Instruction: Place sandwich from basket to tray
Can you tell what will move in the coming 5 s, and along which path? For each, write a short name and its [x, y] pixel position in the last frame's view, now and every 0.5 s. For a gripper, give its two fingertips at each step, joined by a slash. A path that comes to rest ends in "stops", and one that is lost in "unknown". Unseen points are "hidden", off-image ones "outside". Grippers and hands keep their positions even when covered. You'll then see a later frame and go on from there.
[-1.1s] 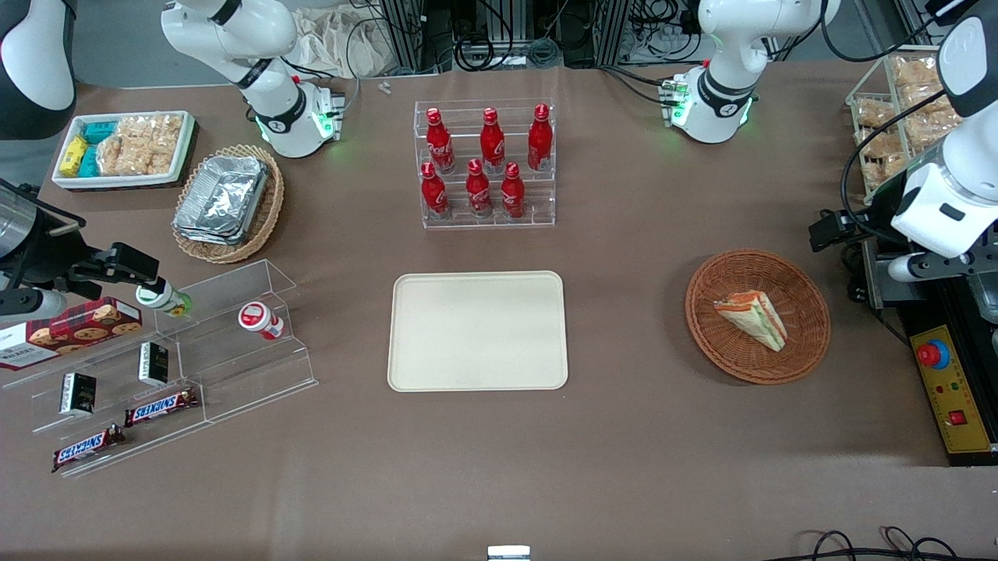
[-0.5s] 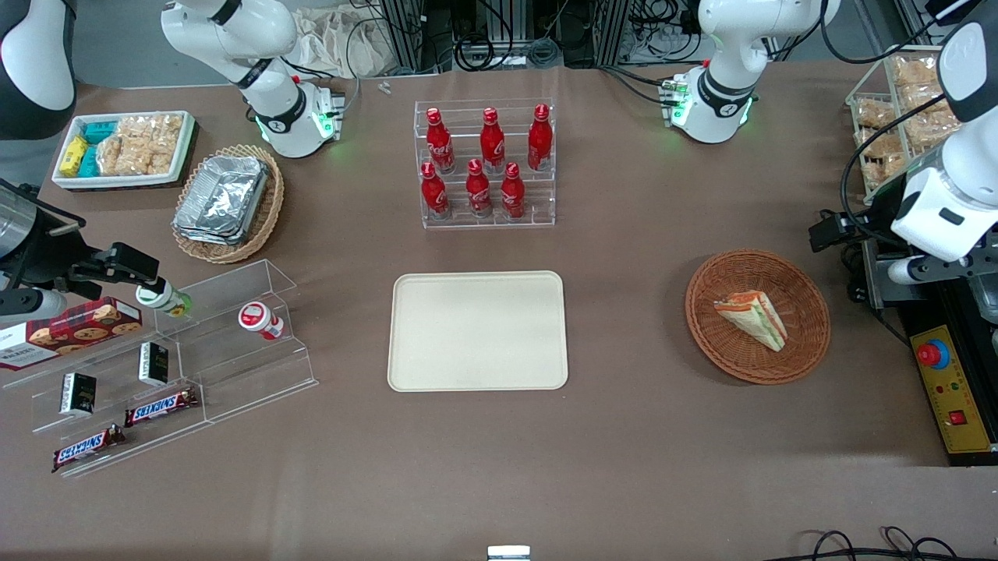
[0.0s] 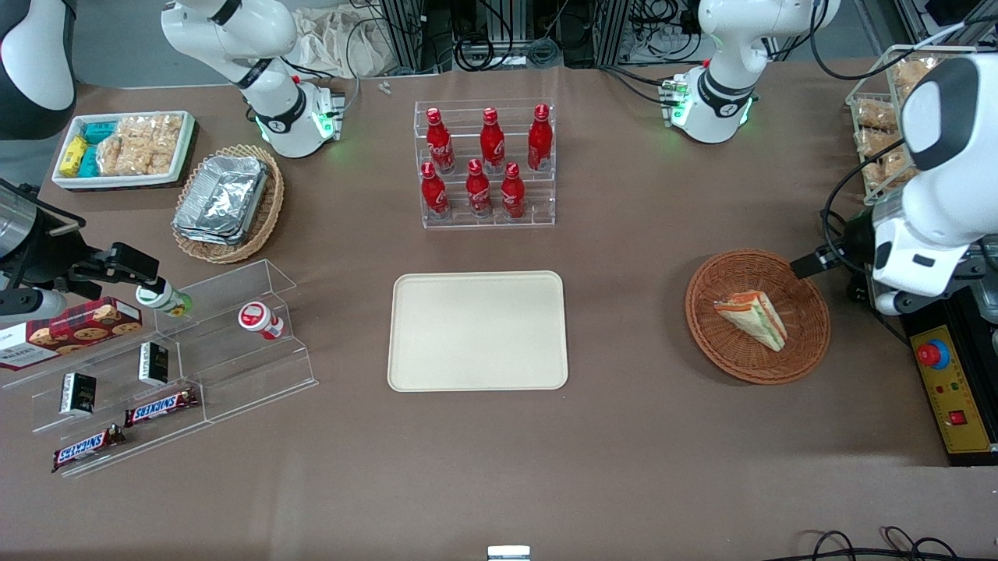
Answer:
wrapped triangular sandwich: [753, 318] [753, 318] [753, 318] [753, 318] [753, 318] [753, 318] [753, 318] [760, 310] [762, 289] hidden hidden
gripper: [796, 273]/[843, 250] [772, 295]/[809, 266] [762, 310]/[792, 279] [753, 328]/[778, 296] [746, 329]/[770, 297] [743, 332]/[765, 300] [747, 327]/[757, 313] [757, 318]/[763, 309] [767, 290]/[773, 285] [697, 280]/[706, 275] [588, 294]/[596, 293]

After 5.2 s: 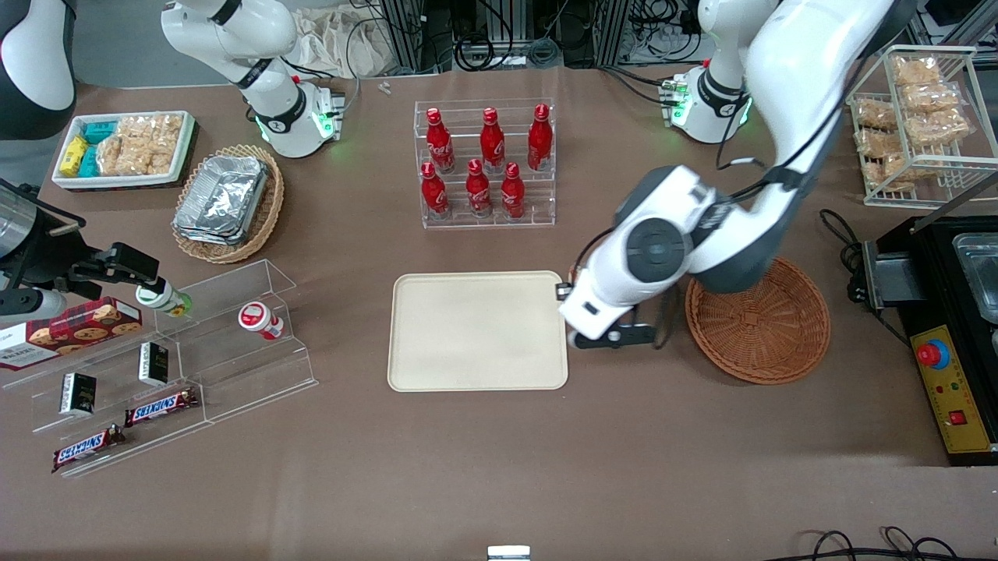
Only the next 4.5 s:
gripper: [578, 299]/[587, 299] [549, 317]/[556, 317] [523, 320]/[530, 320] [526, 324]/[533, 325] [523, 329]/[553, 330] [532, 337]/[576, 337] [623, 346]/[676, 337] [677, 331]/[730, 315] [747, 317]/[799, 299] [835, 294]/[892, 285]

